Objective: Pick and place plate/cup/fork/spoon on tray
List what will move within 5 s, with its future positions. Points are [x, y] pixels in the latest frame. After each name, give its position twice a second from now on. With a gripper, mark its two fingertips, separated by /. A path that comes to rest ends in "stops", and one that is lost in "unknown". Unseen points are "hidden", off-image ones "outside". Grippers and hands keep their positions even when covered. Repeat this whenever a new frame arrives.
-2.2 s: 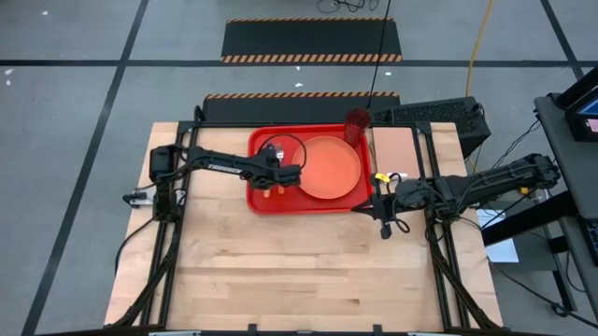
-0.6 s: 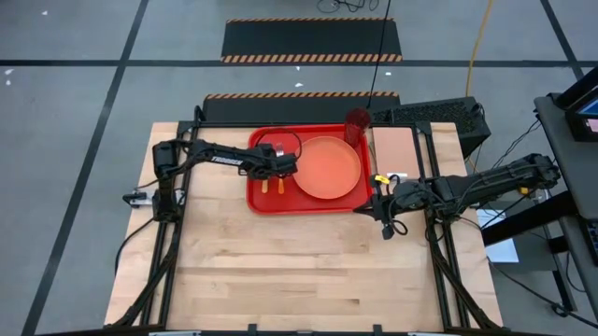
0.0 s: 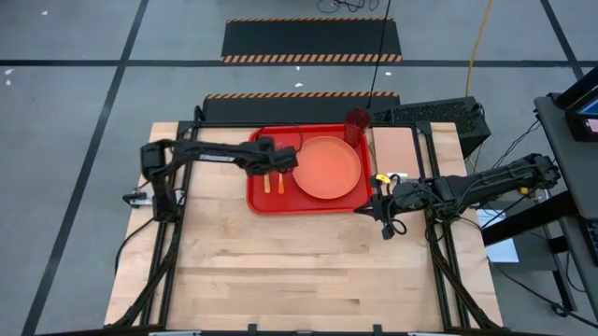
robot's left gripper: [264, 160]/[273, 161] [283, 156]/[291, 163] [286, 175]/[288, 178] [280, 190]/[280, 191] [256, 197]/[256, 197] [250, 199]/[250, 199] stops
robot's right gripper: [353, 211]/[353, 211] [348, 208]/[348, 208] [345, 197]/[345, 197] [346, 198]/[346, 198] [354, 197]/[354, 197] [365, 192]/[365, 192] [372, 190]/[372, 190] [374, 196]/[374, 196] [375, 203]/[375, 203] [374, 201]/[374, 201] [377, 197]/[377, 197]

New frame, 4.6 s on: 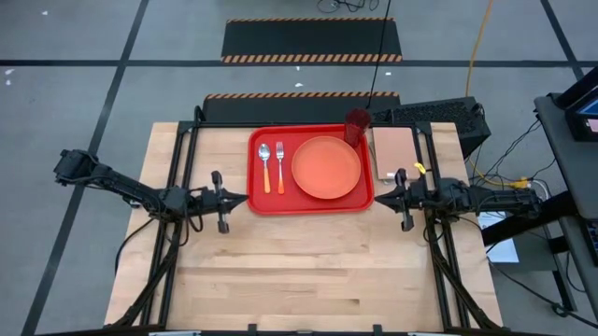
robot's left gripper: [249, 197]/[249, 197] [252, 194]/[252, 194] [252, 195]/[252, 195] [247, 196]/[247, 196] [236, 195]/[236, 195] stops

